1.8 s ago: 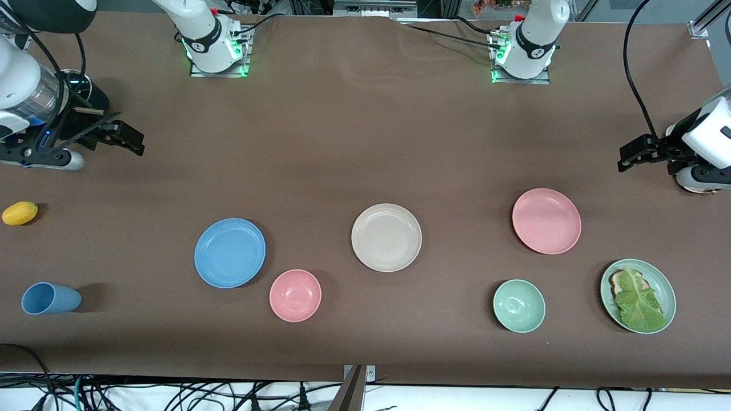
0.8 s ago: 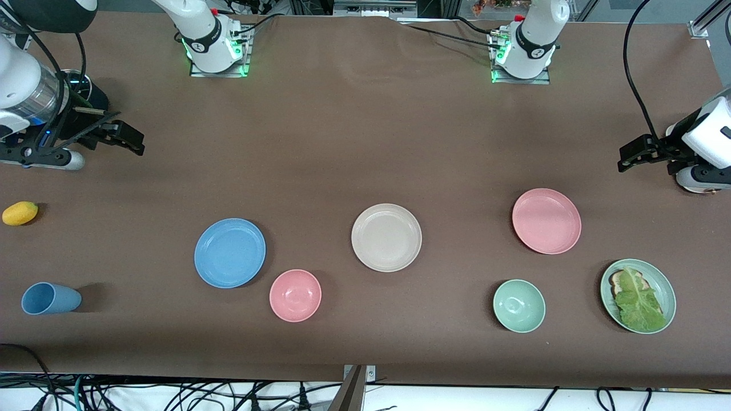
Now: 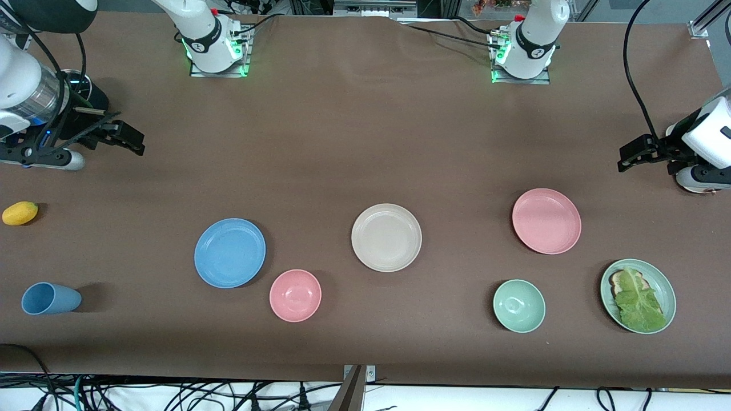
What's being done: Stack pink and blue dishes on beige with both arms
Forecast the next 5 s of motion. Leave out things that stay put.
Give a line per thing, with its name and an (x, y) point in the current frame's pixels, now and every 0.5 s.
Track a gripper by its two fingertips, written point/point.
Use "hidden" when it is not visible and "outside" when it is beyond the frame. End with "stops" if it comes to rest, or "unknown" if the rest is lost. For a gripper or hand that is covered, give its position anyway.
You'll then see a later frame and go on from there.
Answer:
pink plate: (546, 221) (546, 221) (546, 221) (546, 221) (546, 221) (546, 221) (545, 221) (541, 222) (522, 224) (476, 227) (411, 232)
robot's left gripper: (621, 167)/(667, 170) (621, 167)/(667, 170) (624, 167)/(669, 170) (614, 188)/(654, 187) (587, 215)/(620, 214) (564, 230)/(593, 229) (564, 225)/(581, 225) (571, 220)/(574, 220) (562, 215)/(564, 215) (507, 212)/(509, 212) (439, 222)/(441, 222)
robot's right gripper: (97, 146)/(140, 151) (97, 146)/(140, 151) (97, 146)/(140, 151) (97, 146)/(140, 151) (96, 149)/(140, 150) (93, 151)/(138, 152) (102, 176)/(145, 177) (135, 204)/(173, 205) (169, 241)/(202, 241) (186, 251)/(215, 251) (191, 245)/(218, 244)

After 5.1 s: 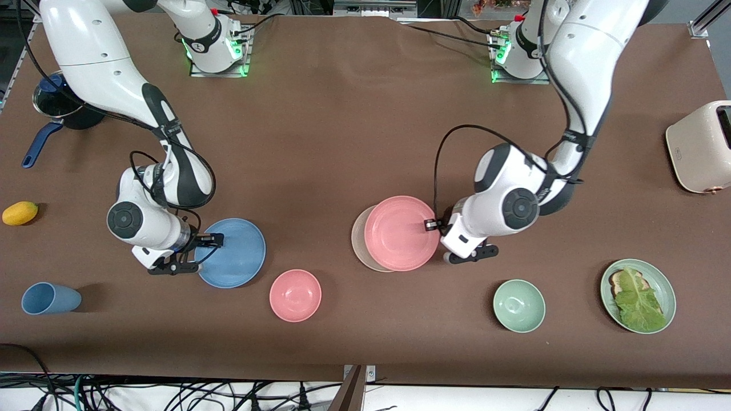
pink plate: (402, 233) (392, 236) (386, 237) (386, 237) (386, 237) (386, 237) (386, 237) hidden hidden hidden hidden
blue plate: (230, 252) (229, 249) (229, 247) (236, 243) (272, 234) (341, 227) (378, 232) (386, 236) stops
robot's left gripper: (433, 224)/(435, 224) (421, 233)/(426, 232) (430, 243)/(455, 236) (483, 242)/(513, 235) (551, 234)/(581, 228) (582, 221)/(617, 215) (589, 212)/(628, 207) (606, 182)/(646, 177) (625, 165)/(667, 159) (626, 163)/(670, 159) (630, 162)/(675, 160)
robot's right gripper: (192, 245)/(218, 244) (197, 247)/(205, 246) (196, 248)/(200, 248) (193, 241)/(195, 240) (231, 233)/(233, 232) (306, 217)/(307, 218) (349, 219)/(350, 219) (355, 222)/(356, 223) (352, 220)/(361, 223) (322, 225)/(351, 234) (225, 230)/(262, 235)

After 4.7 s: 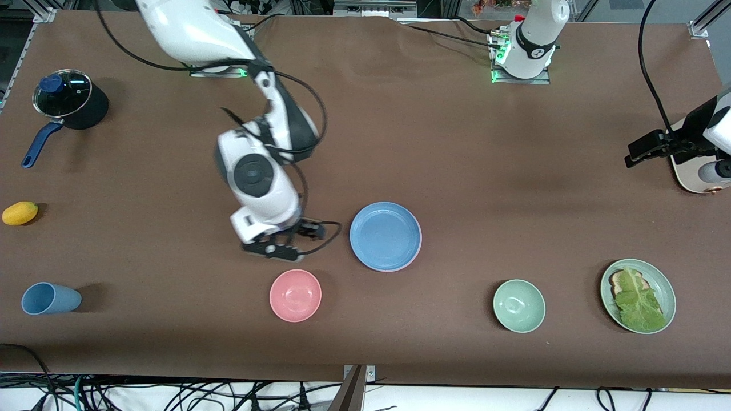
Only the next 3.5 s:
robot's right gripper: (282, 230)/(316, 237) (205, 219)/(243, 224) (130, 159)/(170, 164) (101, 135)/(144, 137) stops

